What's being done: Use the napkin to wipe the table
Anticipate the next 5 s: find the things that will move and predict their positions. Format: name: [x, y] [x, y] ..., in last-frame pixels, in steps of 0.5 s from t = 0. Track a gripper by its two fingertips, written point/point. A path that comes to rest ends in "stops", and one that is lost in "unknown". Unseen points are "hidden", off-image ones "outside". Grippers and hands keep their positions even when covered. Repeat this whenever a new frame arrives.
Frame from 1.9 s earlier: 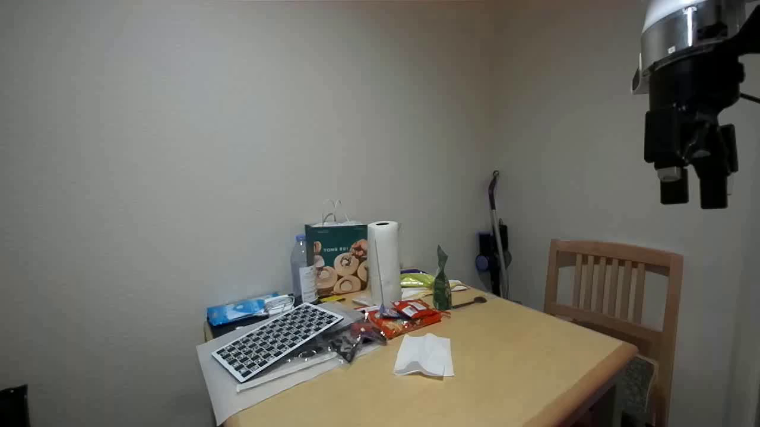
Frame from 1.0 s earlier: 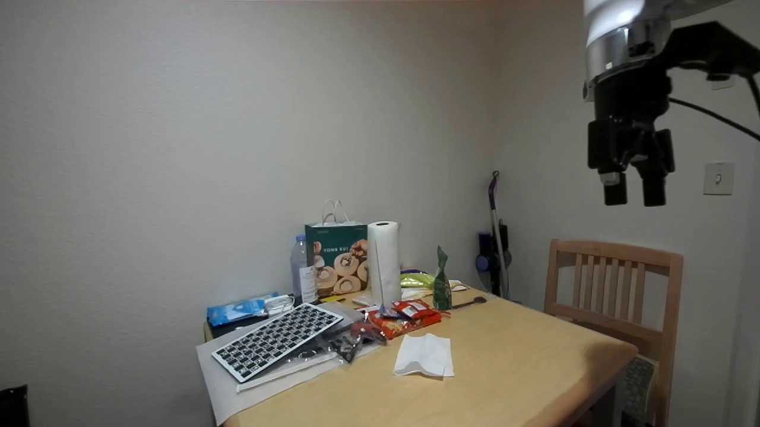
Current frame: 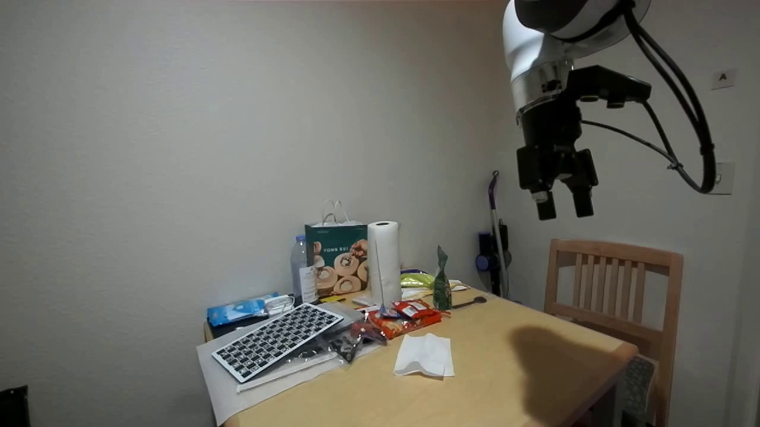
gripper: [585, 217]/[550, 221] [572, 261]/[543, 268] [573, 267]/[544, 275] [500, 290]/[461, 298] [480, 291]/[439, 299] [473, 308]/[433, 314] [478, 315]/[438, 322] [465, 325]/[428, 329] [460, 328]/[424, 334] [463, 340]/[428, 348] [450, 335]/[415, 340]

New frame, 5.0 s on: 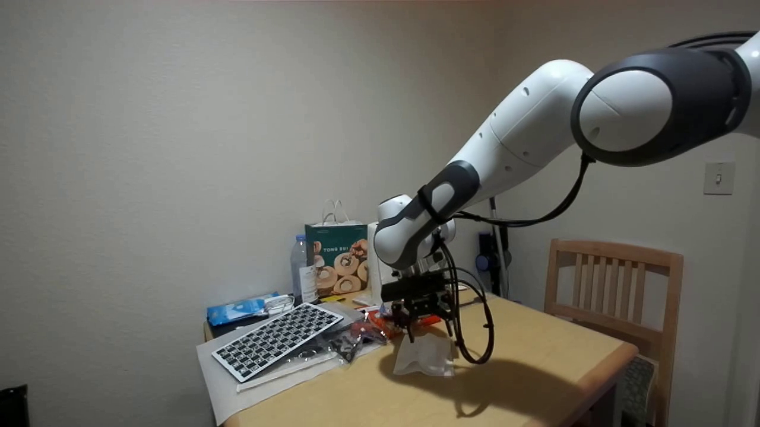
white paper napkin: [424, 356] [424, 356] [425, 356] [429, 357] [432, 358] [430, 360] [439, 366] [444, 370] [475, 371] [483, 369] [499, 361]
gripper: [450, 335]/[415, 340] [437, 331]/[403, 337] [444, 340]/[410, 349] [444, 356]/[419, 362] [438, 360]/[423, 363] [432, 362]/[422, 364] [436, 370]/[436, 370] [440, 373]/[439, 373] [470, 373]/[469, 373] [480, 372]/[479, 372] [512, 358]/[511, 358]

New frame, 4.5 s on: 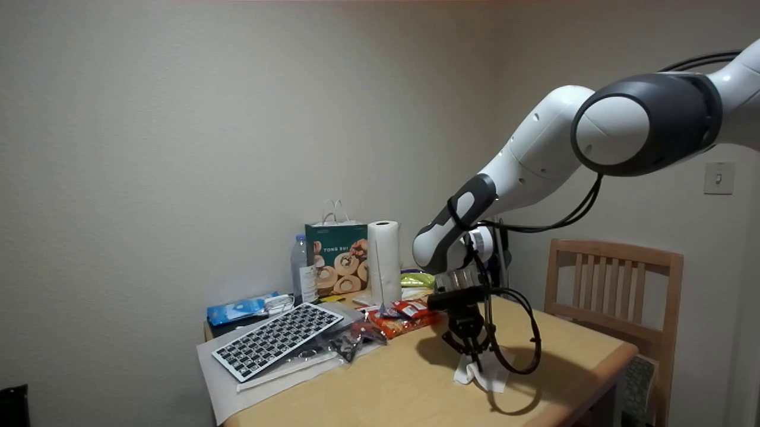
white paper napkin: [483, 369] [501, 360] [518, 351] [550, 339] [554, 334] [560, 331] [551, 339] [541, 345] [525, 350] [501, 357] [477, 364]
gripper: [480, 371]/[479, 371] [513, 358]/[512, 358] [512, 354]/[511, 354] [543, 339]/[543, 339] [542, 336]/[541, 336] [554, 329]/[554, 329] [546, 337]/[546, 337] [529, 345]/[529, 345] [512, 352]/[512, 352] [497, 355]/[496, 355] [480, 360]/[479, 361]

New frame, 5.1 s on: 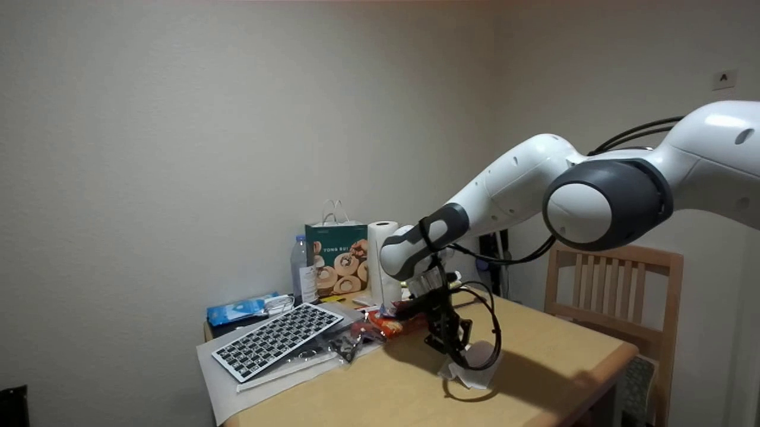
white paper napkin: [470, 365] [471, 373] [471, 381] [473, 388] [481, 393] [498, 390] [511, 383] [521, 377] [532, 366] [529, 357] [532, 346]
gripper: [468, 366]/[467, 366] [455, 371]/[454, 371] [456, 375]/[456, 376] [467, 392]/[467, 392] [470, 394]/[470, 394] [488, 391]/[487, 391] [499, 385]/[499, 385] [508, 375]/[508, 376] [521, 368]/[521, 368] [517, 352]/[517, 352] [520, 346]/[520, 346]

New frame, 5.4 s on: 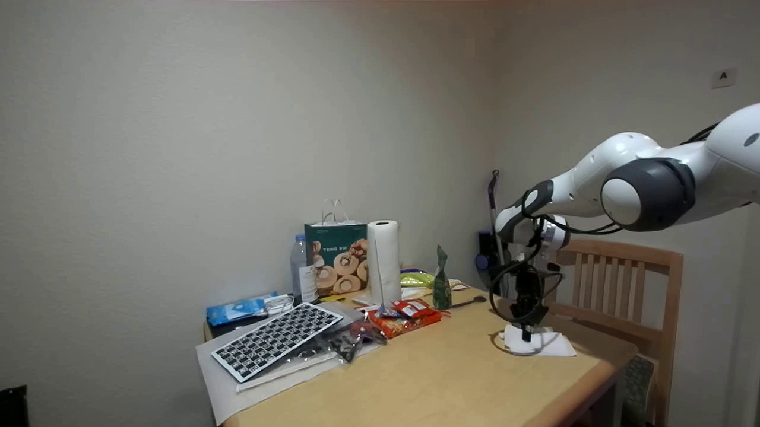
white paper napkin: [538, 342] [565, 334] [570, 328] [588, 336] [599, 340] [606, 343] [609, 345] [588, 345] [577, 347] [553, 348] [538, 350]
gripper: [526, 342]/[526, 342] [556, 331]/[555, 331] [557, 327]/[557, 327] [581, 334]/[581, 334] [590, 336]/[590, 336] [617, 344]/[617, 344] [595, 342]/[595, 342] [576, 343]/[576, 343] [560, 346]/[560, 346] [541, 349]/[541, 349] [526, 352]/[526, 352]

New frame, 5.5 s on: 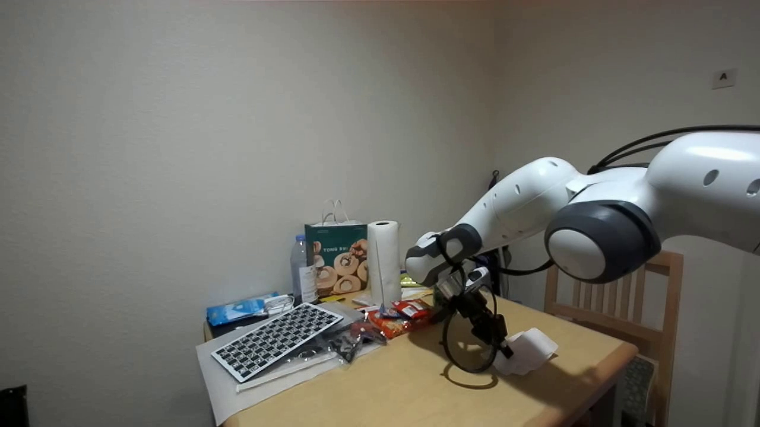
white paper napkin: [522, 352] [510, 354] [488, 361] [473, 357] [468, 356] [455, 351] [451, 350] [449, 351] [450, 354] [451, 357] [452, 359]
gripper: [510, 356]/[510, 356] [500, 358]/[499, 359] [480, 365]/[479, 365] [469, 361]/[469, 361] [464, 361]/[464, 361] [449, 354]/[449, 354] [445, 353]/[445, 353] [446, 354]/[446, 355] [446, 355]/[445, 355] [446, 355]/[445, 356] [450, 359]/[446, 367]

